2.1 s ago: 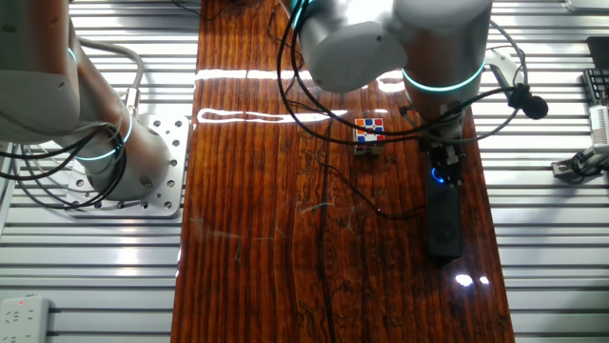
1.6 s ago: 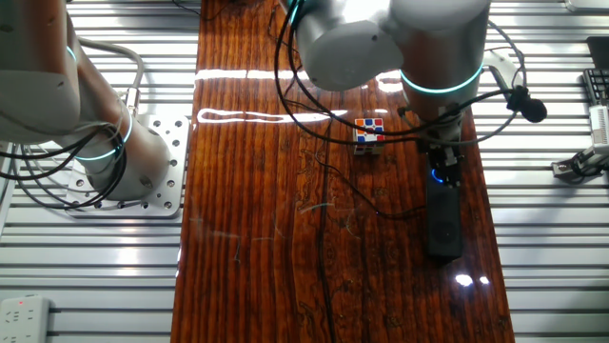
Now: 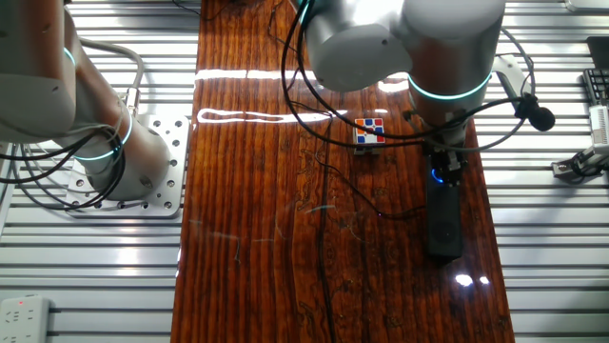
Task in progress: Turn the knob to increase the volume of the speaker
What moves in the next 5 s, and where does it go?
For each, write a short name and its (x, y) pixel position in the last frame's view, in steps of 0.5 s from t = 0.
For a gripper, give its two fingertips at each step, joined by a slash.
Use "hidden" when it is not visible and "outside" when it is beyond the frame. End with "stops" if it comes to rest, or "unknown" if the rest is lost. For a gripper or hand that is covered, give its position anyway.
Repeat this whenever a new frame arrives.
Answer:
gripper: (436, 153)/(447, 180) (435, 155)/(447, 181) (436, 156)/(448, 182) (436, 157)/(448, 184) (436, 158)/(447, 184) (437, 162)/(446, 181) (437, 163)/(445, 181) (437, 164)/(446, 181) stops

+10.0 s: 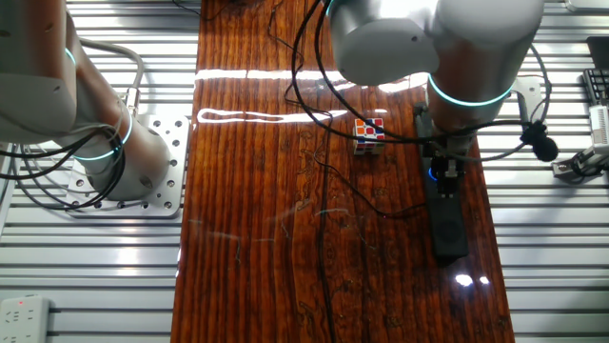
gripper: (440, 163)/(442, 185) (437, 154)/(449, 190) (431, 156)/(457, 183) (429, 162)/(458, 174) (426, 167)/(458, 167) stops

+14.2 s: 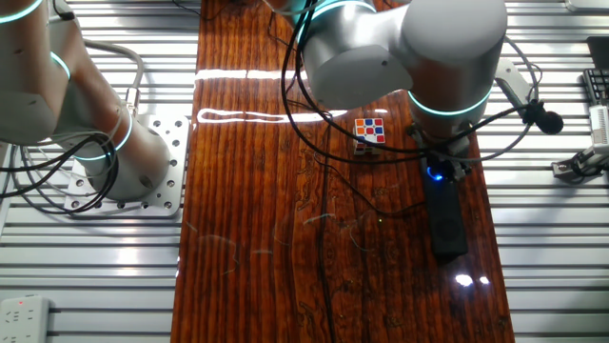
gripper: (438, 165)/(444, 175) (439, 165)/(444, 176) (440, 165)/(444, 176) (440, 166)/(442, 177) (441, 166)/(442, 178) (442, 165)/(444, 176) (442, 166)/(444, 177) (441, 166)/(443, 177) (441, 166)/(443, 177) (440, 165)/(443, 179) (437, 153)/(446, 188)

